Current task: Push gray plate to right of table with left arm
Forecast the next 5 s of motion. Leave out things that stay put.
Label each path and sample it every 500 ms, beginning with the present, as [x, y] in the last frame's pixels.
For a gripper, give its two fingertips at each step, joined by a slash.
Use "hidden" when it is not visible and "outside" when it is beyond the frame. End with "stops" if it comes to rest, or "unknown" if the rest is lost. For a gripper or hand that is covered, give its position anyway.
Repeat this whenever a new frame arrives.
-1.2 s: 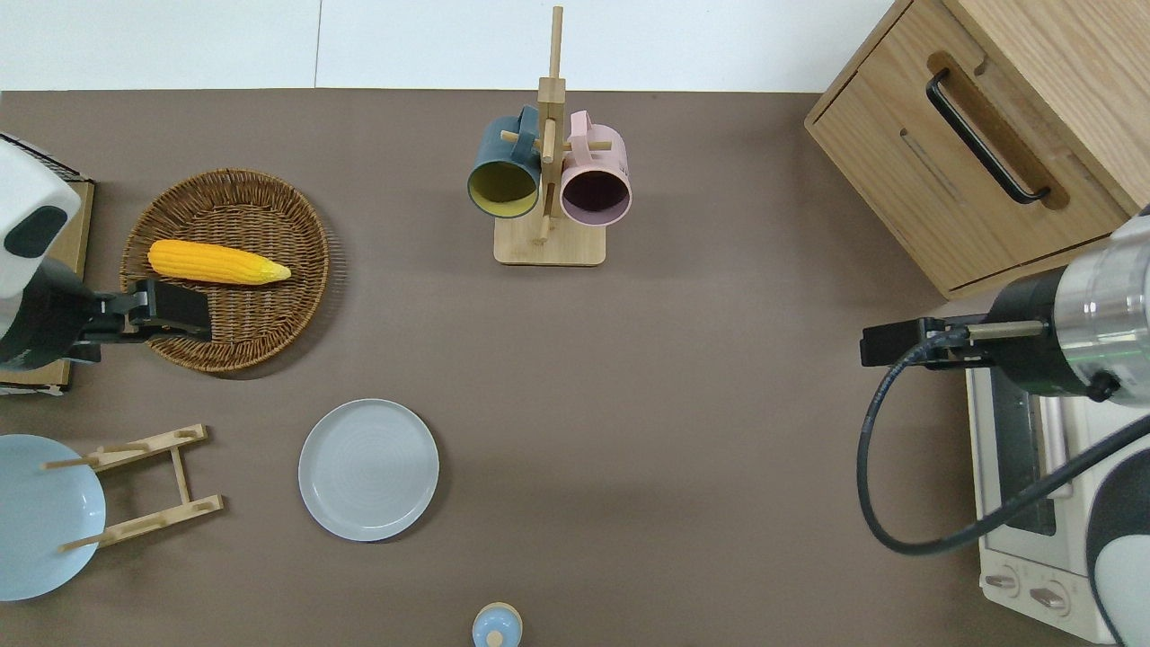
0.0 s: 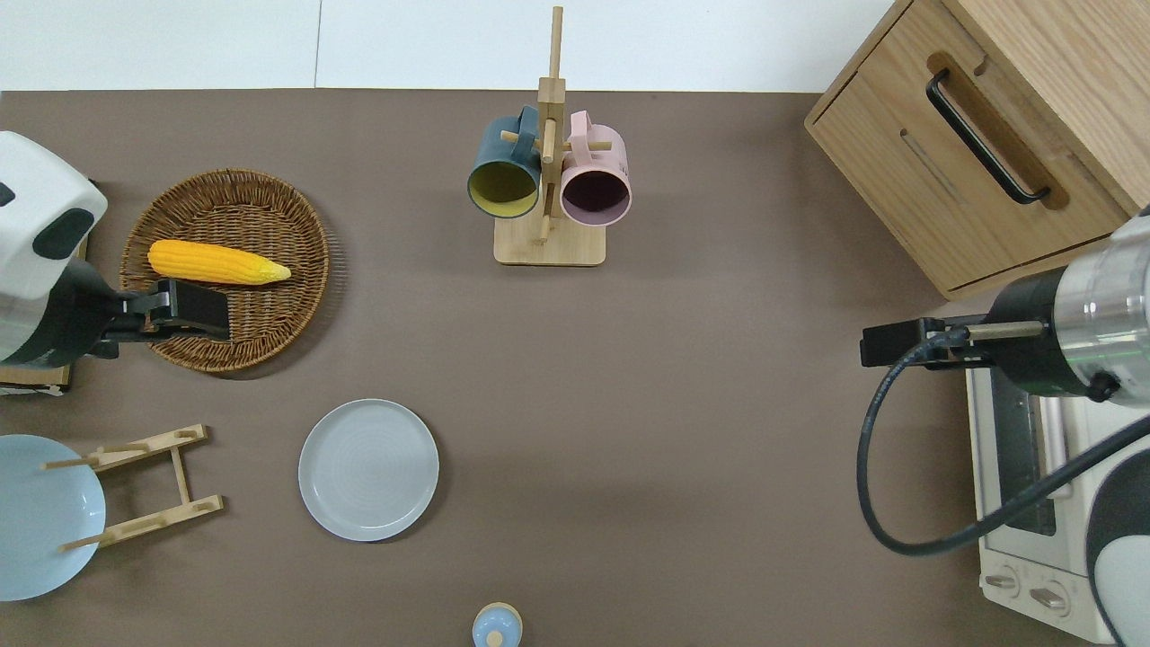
gray plate: [368, 469] [368, 469] [368, 469] [368, 469] [368, 469] [368, 469] [368, 469] [377, 474] [386, 474] [424, 471] [488, 469]
left gripper: [228, 331]/[226, 302] [267, 361]/[268, 337] [306, 391]/[309, 373] [312, 418]/[316, 401] [327, 469]/[328, 454] [330, 496]/[331, 480] [324, 493]/[326, 478] [334, 487]/[334, 473] [344, 484]/[343, 470] [385, 483]/[384, 468] [453, 482]/[452, 465]

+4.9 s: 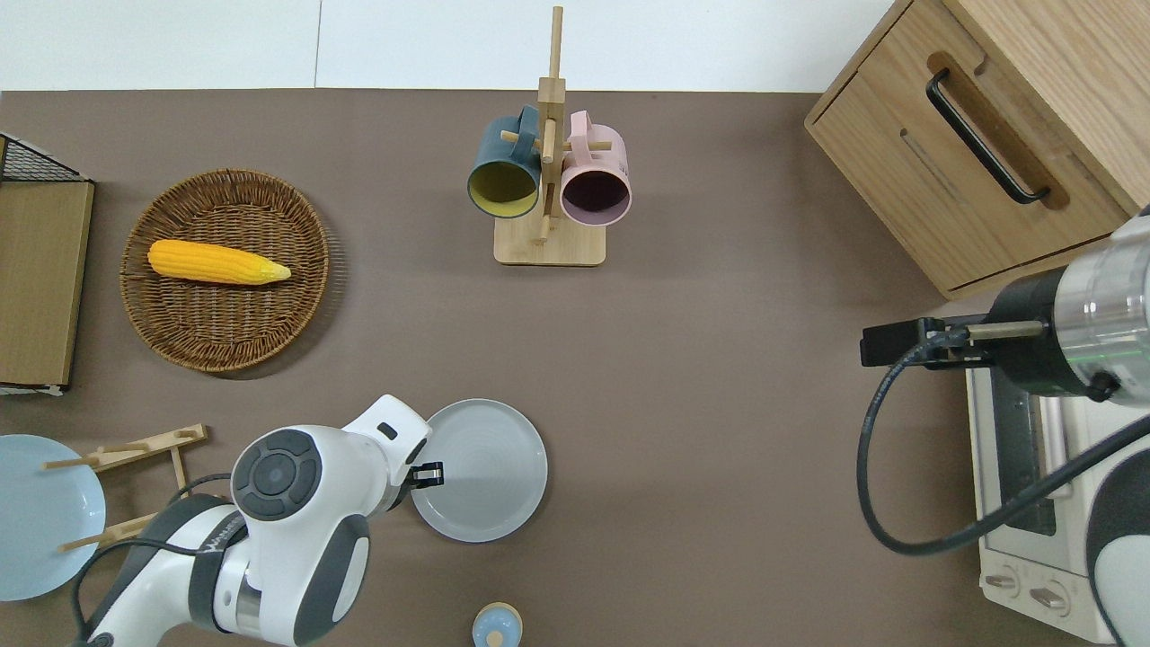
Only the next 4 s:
gray plate: [478, 469] [517, 467] [588, 462] [679, 467] [697, 467] stops
left gripper: [442, 482]/[442, 465] [484, 481]/[483, 465] [552, 478]/[550, 464] [648, 483]/[646, 467] [671, 483]/[668, 469] [625, 465]/[622, 449] [568, 444]/[566, 427] [500, 423]/[498, 405] [327, 400]/[330, 379]

